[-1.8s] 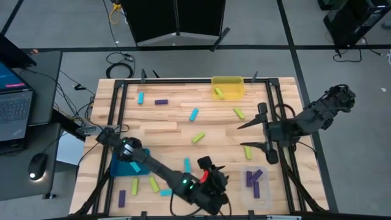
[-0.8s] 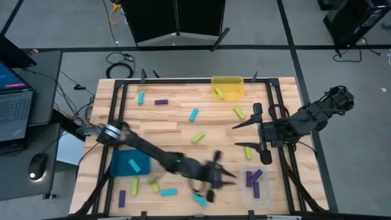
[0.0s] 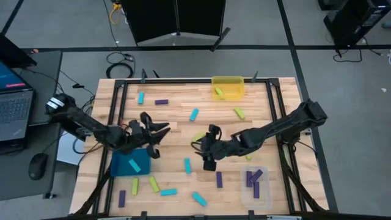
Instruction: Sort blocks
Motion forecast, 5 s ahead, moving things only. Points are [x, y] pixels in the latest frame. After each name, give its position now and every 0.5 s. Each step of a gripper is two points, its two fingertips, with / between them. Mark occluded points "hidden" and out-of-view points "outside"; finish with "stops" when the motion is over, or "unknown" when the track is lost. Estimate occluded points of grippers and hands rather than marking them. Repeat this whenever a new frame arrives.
cyan block: [187, 166] [187, 166] [187, 166] hidden hidden hidden hidden hidden hidden [150, 154] [142, 152]
robot's left gripper: [169, 123]/[171, 128] [156, 122]/[157, 126] [147, 119]/[148, 123] [139, 113]/[140, 118] stops
robot's right gripper: [195, 152]/[197, 141] [194, 144]/[199, 134] [181, 155]/[186, 146] [174, 155]/[181, 148] [179, 159]/[188, 152] [184, 164]/[193, 157] [185, 166]/[193, 160] [188, 165]/[193, 162] [182, 164]/[186, 161] [144, 156]/[146, 151] [136, 152]/[138, 148]

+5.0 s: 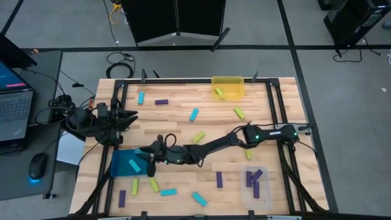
cyan block: [142, 152] [142, 152] [142, 154] [143, 157] [144, 161] [145, 164] stops
robot's left gripper: [138, 112]/[138, 117] [138, 112]/[138, 117] [138, 112]/[138, 117] [138, 112]/[138, 117] [138, 112]/[138, 117] [138, 113]/[138, 117] [139, 114]/[139, 118] [152, 117]/[153, 120] [174, 119]/[176, 122] [191, 130]/[194, 135] [196, 132]/[200, 144]
robot's right gripper: [136, 152]/[138, 148] [137, 153]/[139, 148] [135, 155]/[137, 151] [132, 159]/[134, 154] [130, 161]/[132, 151] [133, 155]/[136, 146] [162, 141]/[166, 133] [208, 121]/[214, 116] [226, 115]/[232, 109] [229, 119]/[234, 113] [229, 119]/[235, 113]

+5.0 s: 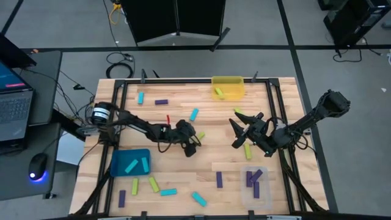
lime green block: [198, 137] [200, 138] [202, 138] [211, 112] [217, 85] [222, 87] [235, 89] stops
robot's left gripper: [196, 132]/[200, 144] [197, 135]/[200, 142] [200, 137]/[201, 140] [212, 112]/[213, 116] [215, 80]/[217, 83] [219, 81]/[222, 85] [216, 75]/[220, 82] [178, 83]/[181, 89] [155, 89]/[157, 95] [153, 93]/[155, 98] [153, 92]/[155, 98]
robot's right gripper: [229, 119]/[235, 113] [229, 119]/[235, 113] [229, 117]/[235, 111] [233, 113]/[239, 106] [234, 110]/[240, 104] [234, 110]/[240, 104] [234, 111]/[240, 104] [214, 104]/[220, 99] [182, 114]/[188, 108] [184, 118]/[193, 114] [186, 114]/[196, 111]

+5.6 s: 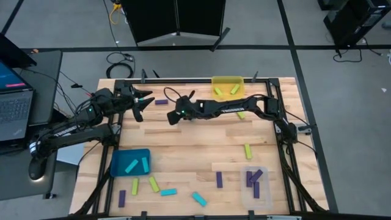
cyan block: hidden hidden hidden hidden hidden hidden hidden [136, 152] [138, 155] [141, 161] [141, 161]
robot's left gripper: [153, 92]/[155, 98] [153, 92]/[155, 98] [153, 92]/[155, 98] [153, 93]/[155, 99] [153, 93]/[155, 99] [153, 92]/[155, 98] [152, 91]/[153, 96] [146, 91]/[144, 96] [144, 96]/[140, 101] stops
robot's right gripper: [171, 115]/[179, 112] [186, 113]/[197, 112] [186, 115]/[200, 115] [190, 117]/[200, 117] [195, 118]/[199, 118] [185, 118]/[189, 117] [153, 130]/[156, 127] [144, 143]/[146, 139] [133, 159]/[135, 154] [131, 156]/[135, 144] [133, 152]/[139, 140]

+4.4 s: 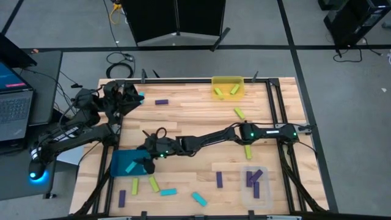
purple block: [161, 102] [161, 102] [161, 102] [161, 102] hidden [161, 102] [161, 102] [161, 102] [174, 111] [196, 125] [218, 140]
robot's left gripper: [144, 97]/[140, 102] [144, 98]/[141, 103] [142, 99]/[138, 104] [160, 97]/[162, 100] [164, 96]/[167, 101] [161, 94]/[163, 103] [161, 98]/[162, 106] [161, 101]/[162, 106] [166, 101]/[167, 104] [194, 109]/[194, 113] [221, 140]/[220, 144]
robot's right gripper: [133, 160]/[136, 148] [133, 149]/[138, 137] [148, 153]/[152, 143] [200, 127]/[205, 119] [214, 125]/[219, 117] [217, 119]/[222, 111] [217, 118]/[222, 110] [217, 118]/[222, 110] [218, 117]/[223, 110] [232, 113]/[236, 104] [247, 94]/[253, 87]

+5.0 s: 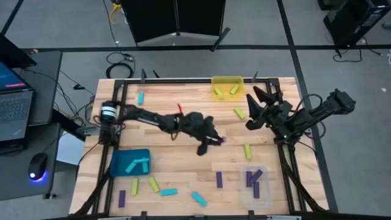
purple block: [218, 140] [241, 167] [250, 175] [255, 173] stops
robot's left gripper: [221, 140]/[220, 144] [244, 166]/[243, 170] [254, 174]/[253, 179] [252, 171]/[249, 182] [225, 148]/[223, 155] [174, 118]/[175, 124] [150, 107]/[151, 112] [151, 109]/[152, 115] [151, 111]/[152, 117] [153, 112]/[154, 118] [157, 113]/[158, 119]
robot's right gripper: [247, 94]/[253, 87] [247, 99]/[253, 90] [246, 103]/[251, 94] [246, 104]/[251, 95] [244, 110]/[249, 101] [212, 116]/[219, 109] [171, 136]/[175, 128] [180, 136]/[185, 129] [220, 125]/[226, 119] [240, 120]/[247, 118] [235, 115]/[243, 110]

